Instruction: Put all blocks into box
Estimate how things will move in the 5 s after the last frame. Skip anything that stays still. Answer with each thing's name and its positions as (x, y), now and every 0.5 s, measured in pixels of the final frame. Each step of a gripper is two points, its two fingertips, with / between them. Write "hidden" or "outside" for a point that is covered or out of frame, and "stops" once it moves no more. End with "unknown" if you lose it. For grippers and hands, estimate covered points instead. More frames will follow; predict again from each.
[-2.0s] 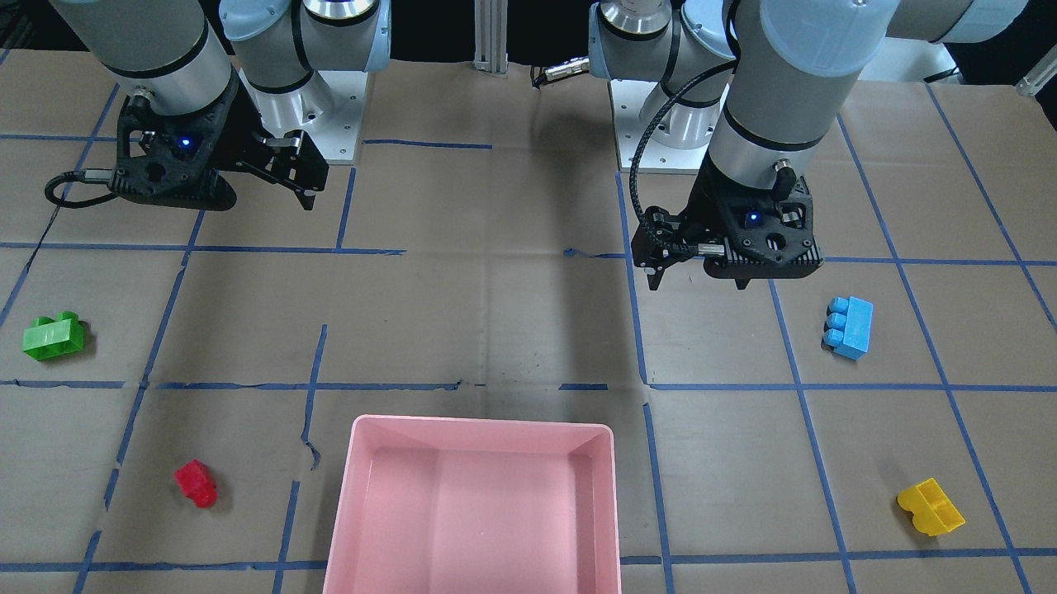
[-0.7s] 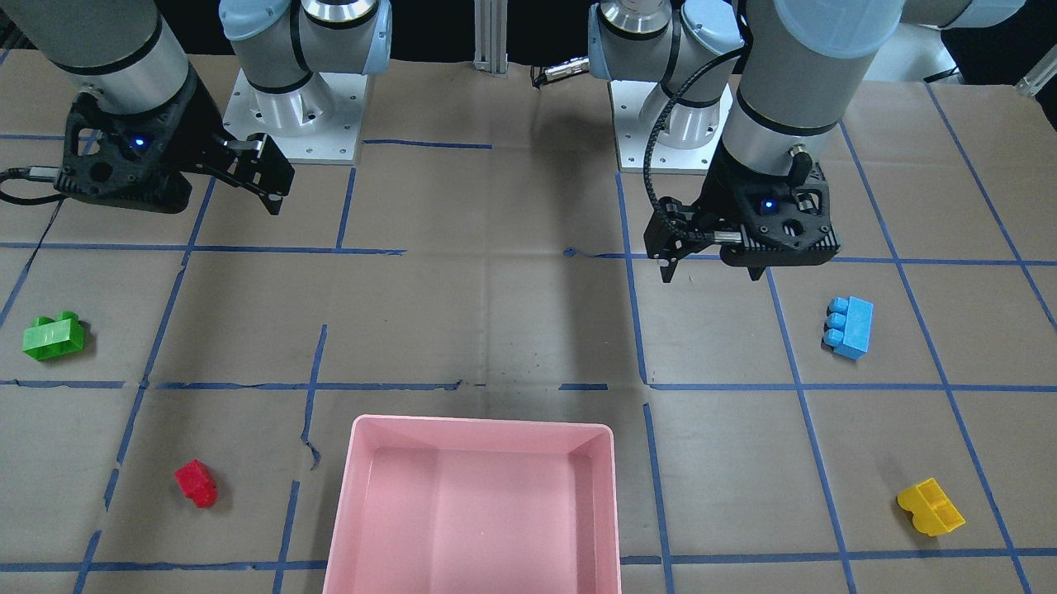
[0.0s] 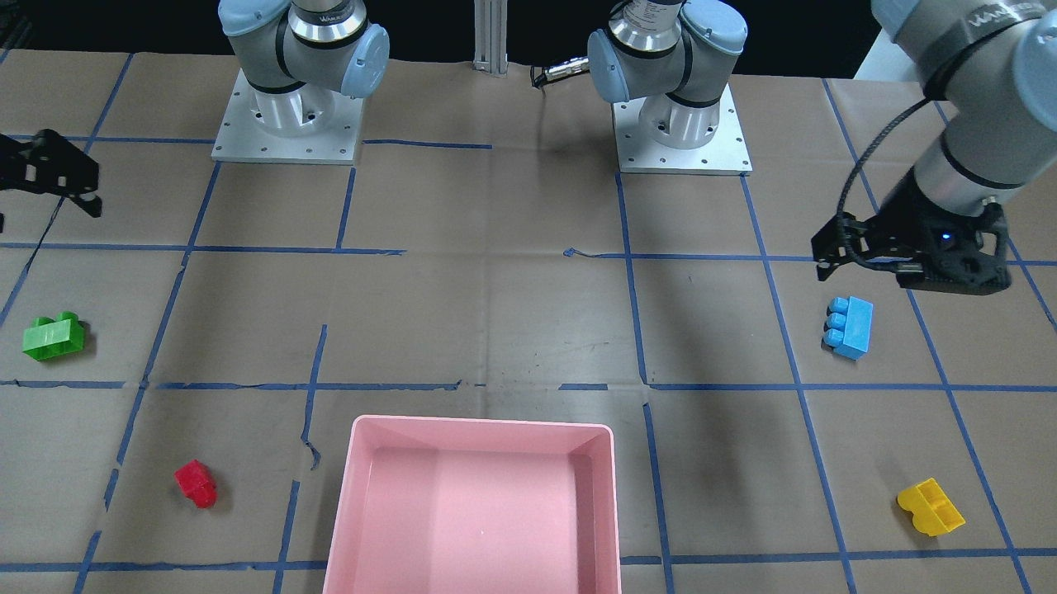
blue block: (849, 327) (849, 327) (849, 330) (849, 335) (856, 338) (863, 368) hidden hidden hidden hidden (804, 404)
green block: (55, 337) (55, 337) (55, 337) (55, 337) (55, 337) (53, 337) (38, 333) (16, 328) (21, 333) (40, 342) (53, 347)
robot's left gripper: (889, 284)/(815, 278) (935, 320)/(870, 303) (887, 337)/(834, 315) (870, 343)/(822, 323) (865, 341)/(830, 327) (890, 346)/(858, 337) (842, 404)/(837, 403) (781, 441)/(773, 440) (797, 423)/(732, 416) (781, 354)/(703, 343) (777, 270)/(700, 260)
robot's right gripper: (97, 210)/(8, 224) outside (6, 301)/outside (66, 327)/(4, 348) (76, 326)/(15, 344) (86, 317)/(28, 334) (75, 318)/(31, 330) (40, 312)/outside (47, 312)/outside (67, 326)/(20, 339) (59, 328)/outside

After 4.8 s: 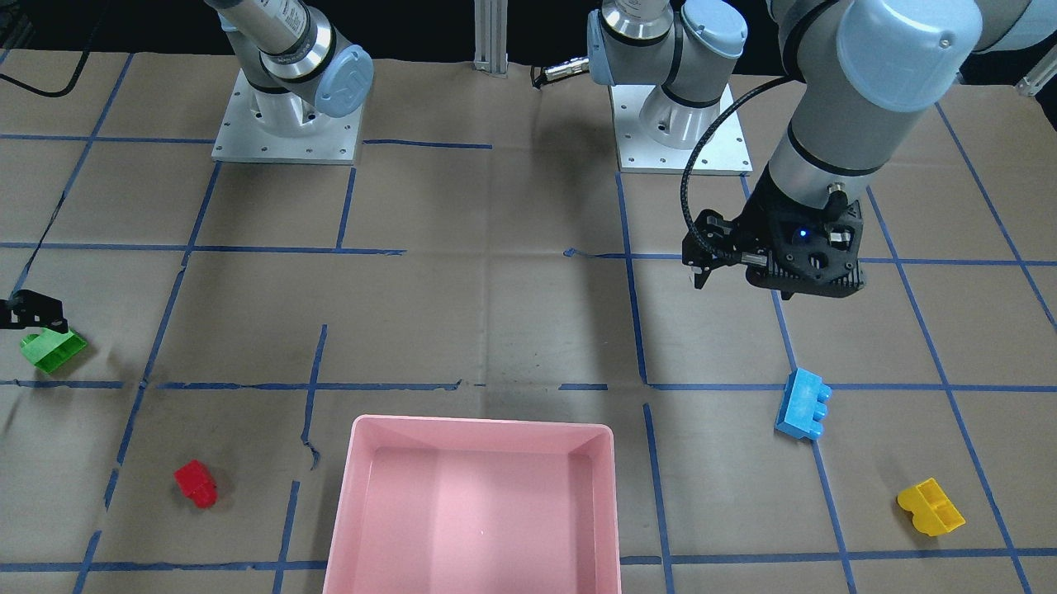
robot's left gripper: (778, 295)/(700, 284) (778, 245)/(700, 235) (779, 240)/(701, 230) (794, 243)/(715, 234) (800, 246)/(722, 238) stops
robot's right gripper: (66, 328)/(4, 344) (34, 321)/outside (79, 275)/outside (198, 232)/(107, 228) (276, 222)/(188, 211) (299, 212)/(211, 204) (305, 211)/(217, 203) stops

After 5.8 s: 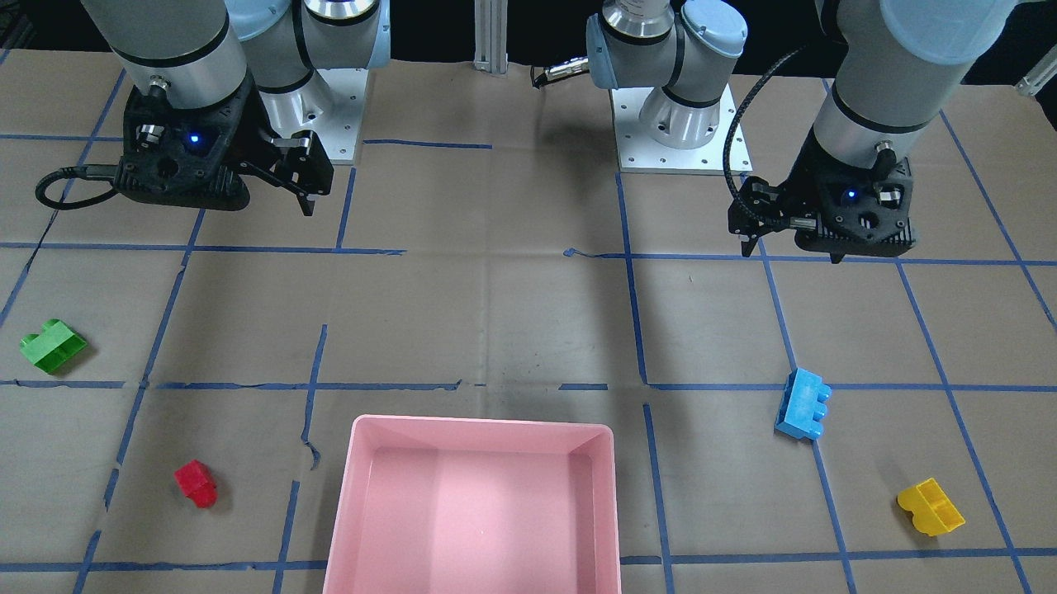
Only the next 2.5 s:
robot's left gripper: (829, 263)/(749, 256) (875, 338)/(798, 321) (885, 395)/(819, 366) (848, 421)/(792, 389) (830, 429)/(785, 401) (826, 422)/(810, 412)

